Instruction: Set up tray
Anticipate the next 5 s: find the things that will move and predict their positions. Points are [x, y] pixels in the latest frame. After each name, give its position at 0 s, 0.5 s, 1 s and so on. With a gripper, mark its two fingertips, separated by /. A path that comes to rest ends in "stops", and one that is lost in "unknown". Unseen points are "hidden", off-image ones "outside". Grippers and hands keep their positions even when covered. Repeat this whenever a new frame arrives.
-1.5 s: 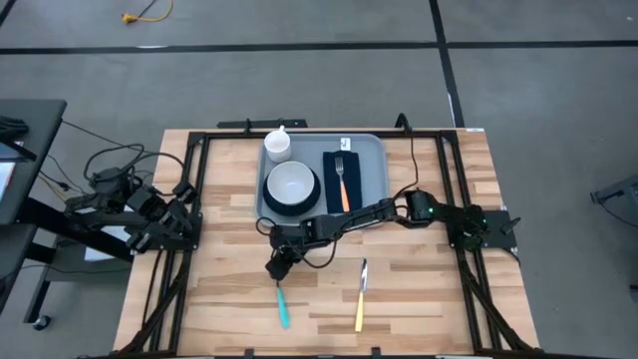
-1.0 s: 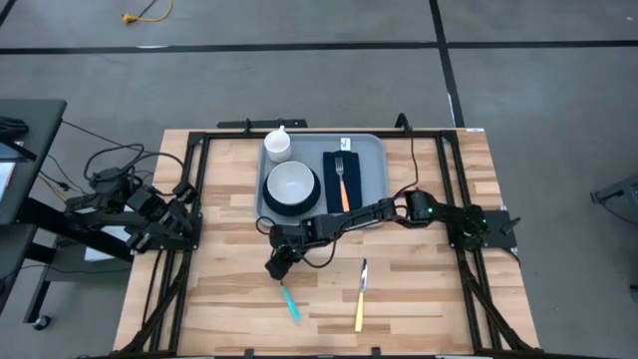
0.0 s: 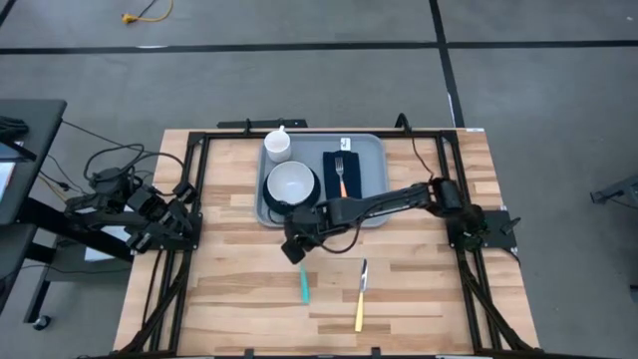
spoon with teal handle: [303, 274] [310, 266] [317, 258] [321, 271] [321, 281] stops
robot's right gripper: [302, 243]/[302, 243] [317, 232]/[317, 232] [319, 233]/[319, 233] [332, 226]/[332, 226] [328, 258]/[330, 255] [337, 276]/[340, 269] [337, 279]/[340, 269] [323, 284]/[324, 269] [325, 275]/[324, 262] [329, 279]/[326, 267] [320, 271]/[319, 260]

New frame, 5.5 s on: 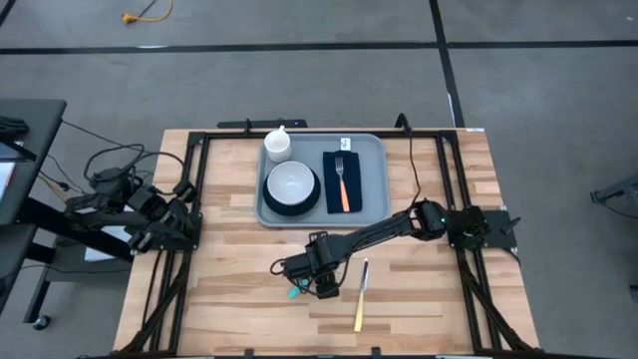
spoon with teal handle: [313, 276] [316, 274] [316, 265] [318, 255] [318, 248] [305, 246] [290, 245] [273, 238] [269, 246] [269, 252] [268, 244]
robot's left gripper: [193, 230]/[187, 237] [193, 230]/[187, 237] [193, 230]/[188, 238] [216, 223]/[212, 231] [221, 211]/[218, 218] [235, 225]/[231, 231] [248, 226]/[244, 231] [263, 239]/[258, 245] [267, 251]/[262, 256] [267, 253]/[262, 258] [269, 248]/[266, 253]
robot's right gripper: [322, 273]/[320, 262] [326, 273]/[324, 263] [324, 272]/[324, 271] [322, 257]/[322, 257] [329, 239]/[329, 239] [313, 238]/[313, 238] [298, 239]/[298, 239] [273, 228]/[273, 228] [269, 232]/[269, 232] [273, 249]/[273, 249] [270, 227]/[270, 227]

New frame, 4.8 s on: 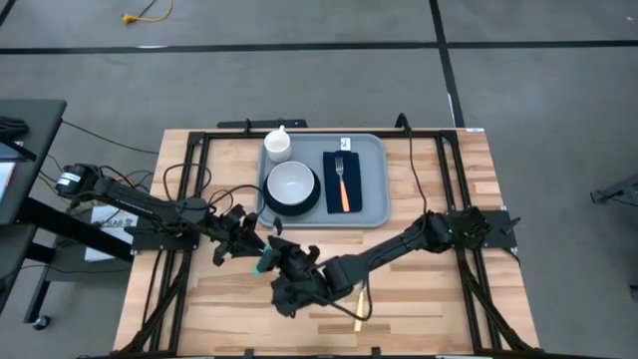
spoon with teal handle: [268, 246] [267, 240] [268, 236] [269, 232] [270, 227] [272, 221] [272, 220] [272, 220] [290, 225] [315, 205] [329, 184]
robot's left gripper: [268, 250]/[264, 255] [270, 247]/[268, 250] [270, 247]/[269, 248] [272, 241]/[271, 243] [275, 226]/[275, 228] [275, 229]/[275, 230] [275, 230]/[275, 231] [275, 230]/[275, 231] [275, 233]/[273, 241] [274, 235]/[271, 246] [274, 236]/[271, 247]
robot's right gripper: [271, 236]/[271, 236] [270, 227]/[270, 227] [272, 227]/[269, 226] [279, 225]/[275, 222] [305, 201]/[307, 193] [279, 193]/[281, 186] [280, 198]/[281, 190] [275, 201]/[275, 201] [291, 207]/[291, 207] [323, 193]/[323, 193] [326, 156]/[326, 156]

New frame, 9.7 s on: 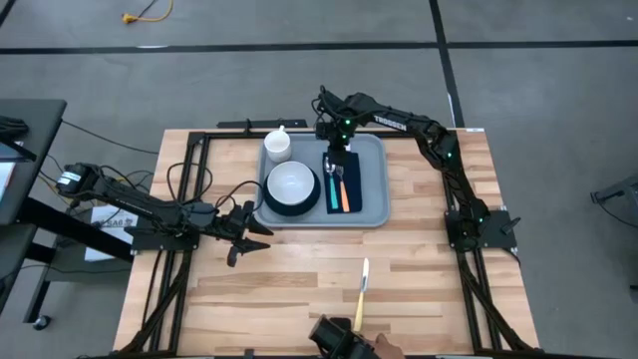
knife with yellow handle: [361, 295] [361, 295] [361, 295] [361, 295] [361, 295] [361, 295] [362, 296] [364, 294] [365, 265] [358, 213] [355, 186]
robot's left gripper: [274, 236]/[271, 247] [274, 236]/[271, 247] [273, 238]/[270, 249] [270, 243]/[265, 254] [255, 253]/[247, 264] [256, 250]/[248, 262] [256, 251]/[248, 263] [255, 252]/[248, 263] [255, 252]/[248, 263] [256, 251]/[249, 262] [259, 242]/[254, 254]
robot's right gripper: [329, 159]/[329, 153] [335, 163]/[336, 157] [349, 189]/[351, 184] [344, 248]/[350, 244] [355, 295]/[362, 294] [357, 301]/[364, 300] [360, 303]/[367, 302] [363, 299]/[365, 299] [363, 268]/[364, 267] [357, 221]/[358, 221] [355, 190]/[356, 190]

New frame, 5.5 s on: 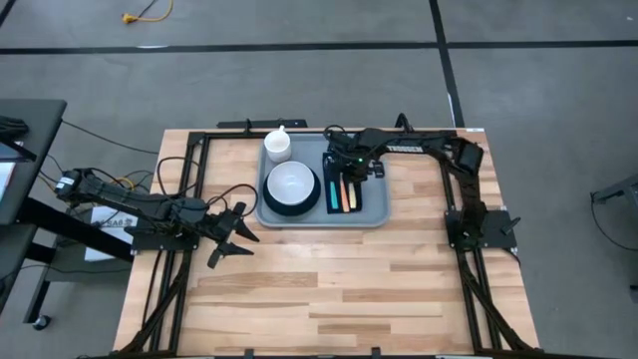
robot's left gripper: [259, 242]/[254, 254] [259, 243]/[254, 254] [259, 243]/[254, 254] [259, 243]/[254, 254] [253, 239]/[248, 251] [242, 226]/[238, 238] [246, 220]/[244, 232] [245, 225]/[243, 238] stops
robot's right gripper: [350, 183]/[351, 183] [352, 184]/[354, 183] [353, 186]/[355, 186] [350, 189]/[357, 188] [353, 175]/[365, 170] [364, 206]/[374, 196] [381, 224]/[388, 212] [365, 270]/[357, 256] [383, 249]/[375, 238] [404, 252]/[395, 241] [401, 255]/[394, 243]

